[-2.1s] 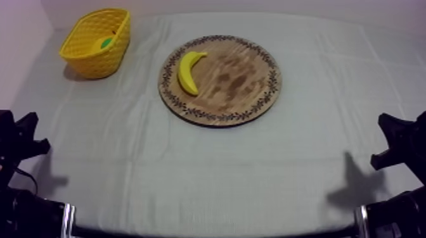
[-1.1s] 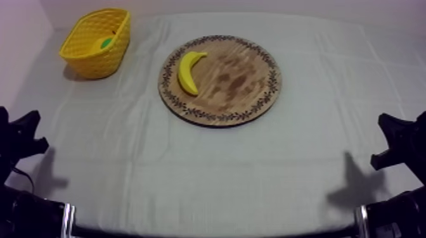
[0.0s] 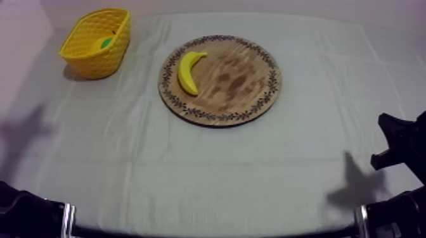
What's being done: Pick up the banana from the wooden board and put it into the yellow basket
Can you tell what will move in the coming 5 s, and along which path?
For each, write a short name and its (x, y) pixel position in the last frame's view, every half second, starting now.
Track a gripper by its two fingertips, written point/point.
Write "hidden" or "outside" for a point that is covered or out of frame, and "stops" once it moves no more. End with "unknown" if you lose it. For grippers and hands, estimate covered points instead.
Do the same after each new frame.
robot's left gripper: outside outside outside outside (158, 14)/(158, 14) (157, 22)/(173, 23) (148, 25)/(186, 27) (150, 47)/(185, 50) (159, 62)/(191, 66) (170, 67)/(200, 70) (172, 67)/(197, 70)

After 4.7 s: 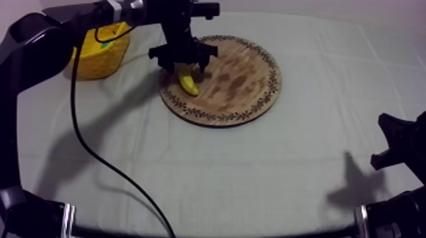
yellow banana: (188, 72) (188, 72) (186, 67) (160, 40) (111, 11) (74, 3) (76, 8) (81, 18) (86, 26) (91, 31) (96, 37)
robot's left gripper: (170, 68)/(199, 70) (173, 69)/(195, 71) (177, 68)/(190, 70) (158, 37)/(172, 38) (99, 1)/(114, 0) outside outside (76, 18)/(88, 18) (85, 29)/(96, 29) (80, 26)/(97, 24) (76, 21)/(99, 18)

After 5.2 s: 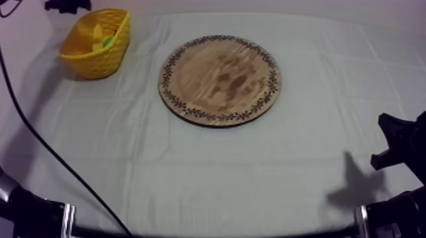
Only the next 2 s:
robot's left gripper: (73, 11)/(89, 9) outside (4, 6)/(4, 6) outside (31, 110)/(31, 110)

